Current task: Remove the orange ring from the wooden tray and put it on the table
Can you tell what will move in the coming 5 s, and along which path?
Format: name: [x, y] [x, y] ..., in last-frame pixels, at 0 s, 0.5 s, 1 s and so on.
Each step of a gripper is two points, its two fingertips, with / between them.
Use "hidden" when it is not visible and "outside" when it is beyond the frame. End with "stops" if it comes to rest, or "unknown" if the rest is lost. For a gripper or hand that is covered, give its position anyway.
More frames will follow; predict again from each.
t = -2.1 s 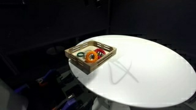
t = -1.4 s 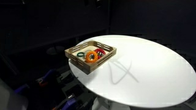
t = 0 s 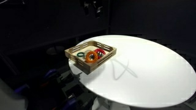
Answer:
gripper: [97, 18]/[88, 16] [95, 26]/[86, 23] [95, 26]/[86, 24] [94, 31]/[86, 28] [92, 40]/[85, 36] [93, 46]/[87, 41] [92, 51]/[86, 46] [91, 54]/[86, 50] [93, 55]/[88, 51] [94, 56]/[89, 52] [93, 56]/[91, 54]

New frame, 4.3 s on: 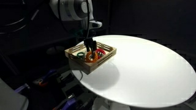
orange ring: [92, 57] [93, 56] [94, 53] [96, 46] [105, 47] [114, 50] [116, 59] [116, 67] [116, 72] stops
gripper: [94, 56]/[89, 52] [94, 56]/[91, 54] [93, 54]/[92, 53] [94, 45]/[93, 44] [102, 43]/[102, 42] [112, 48]/[111, 48] [115, 58]/[114, 57] [115, 67]/[114, 66] [116, 71]/[112, 65] [118, 65]/[112, 57] [112, 52]/[104, 45]

